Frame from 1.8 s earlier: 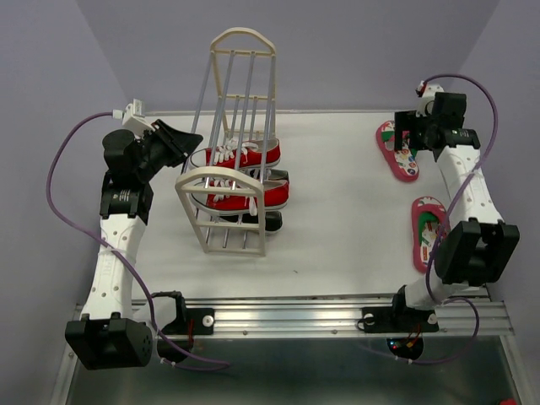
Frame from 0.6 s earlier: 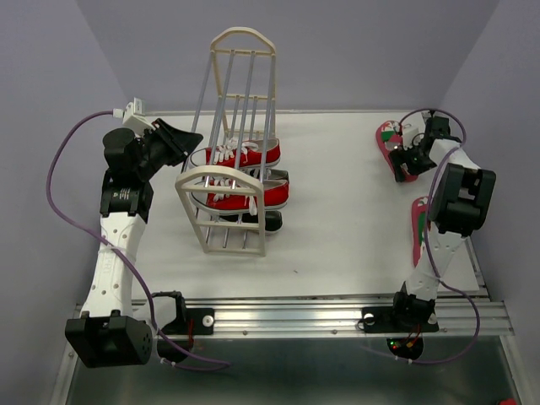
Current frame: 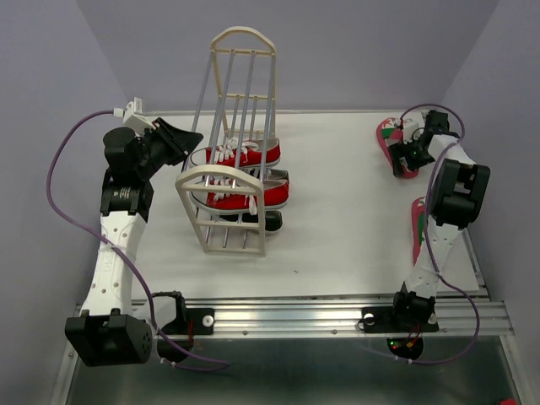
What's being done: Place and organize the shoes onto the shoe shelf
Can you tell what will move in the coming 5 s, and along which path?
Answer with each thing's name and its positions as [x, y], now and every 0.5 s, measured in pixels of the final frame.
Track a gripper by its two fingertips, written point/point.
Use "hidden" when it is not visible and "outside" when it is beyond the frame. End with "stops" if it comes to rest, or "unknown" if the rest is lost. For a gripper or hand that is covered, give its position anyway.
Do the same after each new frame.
pink patterned flip-flop with tag: [397, 149] [394, 150] [384, 155] [356, 167] [341, 176] [342, 177] [344, 175] [352, 151] [334, 108] [273, 94] [233, 111]
robot's left gripper: [199, 138]/[203, 136] [199, 137]/[203, 135] [200, 137]/[203, 135] [200, 136]/[204, 134] [201, 136]/[205, 133] [201, 136]/[205, 133] [201, 135]/[205, 133] [201, 136]/[204, 133] [181, 140]/[203, 128] [146, 122]/[174, 109] [95, 139]/[122, 115]
robot's right gripper: [392, 171]/[413, 162] [391, 170]/[410, 163] [385, 159]/[404, 151] [351, 193]/[369, 185] [342, 197]/[363, 188] [350, 174]/[374, 167] [351, 167]/[353, 166] [362, 137]/[362, 137] [369, 90]/[369, 90] [269, 87]/[269, 86] [242, 92]/[242, 92]

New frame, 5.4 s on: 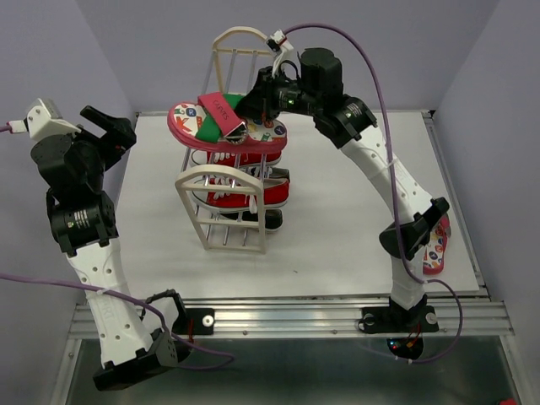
pink patterned flip-flop with tag: [227, 126] [225, 138] [225, 135] stops
pink patterned flip-flop: [430, 235] [430, 235] [430, 235] [430, 235] [430, 235] [430, 235] [430, 235] [430, 235] [429, 235] [425, 222] [415, 189]
robot's left gripper: [99, 140]/[126, 118] [102, 139]/[129, 117] [104, 140]/[131, 119] [104, 139]/[131, 118] [109, 140]/[136, 120] [118, 145]/[143, 125] [129, 152]/[153, 133] stops
robot's right gripper: [231, 109]/[231, 109] [221, 120]/[223, 119] [230, 112]/[230, 112] [225, 116]/[249, 109] [293, 128]/[328, 121] [372, 175]/[402, 187] [405, 209]/[427, 232] [412, 212]/[432, 233] [411, 212]/[428, 228] [419, 218]/[421, 220] [414, 195]/[414, 195]

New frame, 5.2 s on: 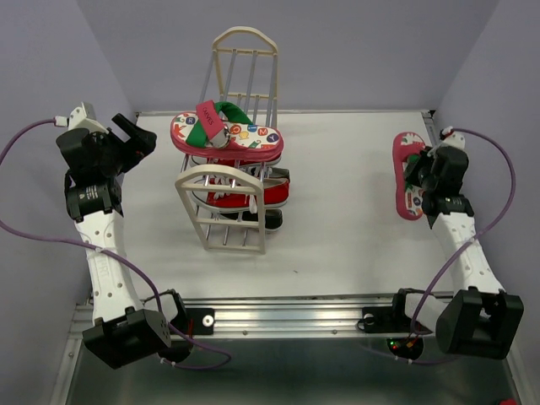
pink patterned flip-flop: [411, 175] [331, 92] [268, 70] [242, 73] [242, 88] [241, 95] stops
robot's right gripper: [410, 162]/[410, 162] [339, 76]/[339, 76] [269, 55]/[269, 55] [235, 74]/[235, 73] [230, 81]/[232, 76] [224, 83]/[225, 81] [216, 100]/[225, 80] [224, 94]/[242, 66] [237, 83]/[261, 57] [304, 105]/[338, 93] [292, 154]/[317, 135]

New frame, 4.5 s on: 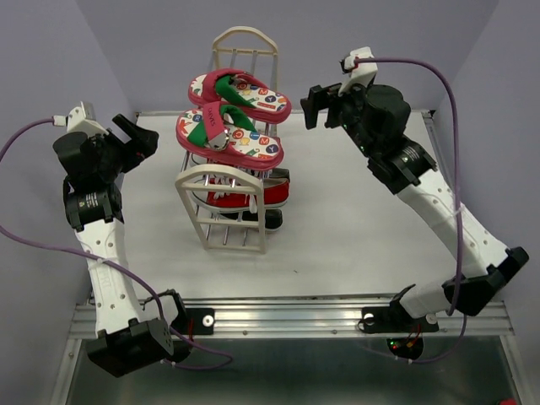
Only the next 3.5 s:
pink patterned flip-flop with tag: [229, 137] [229, 137] [229, 137] [228, 134] [225, 129] stops
robot's right gripper: [299, 99]/[333, 87] [294, 149]/[319, 131] [286, 176]/[303, 151] [272, 166]/[288, 143] [271, 153]/[293, 134] [282, 154]/[307, 138] [316, 145]/[347, 138] [334, 144]/[368, 145]

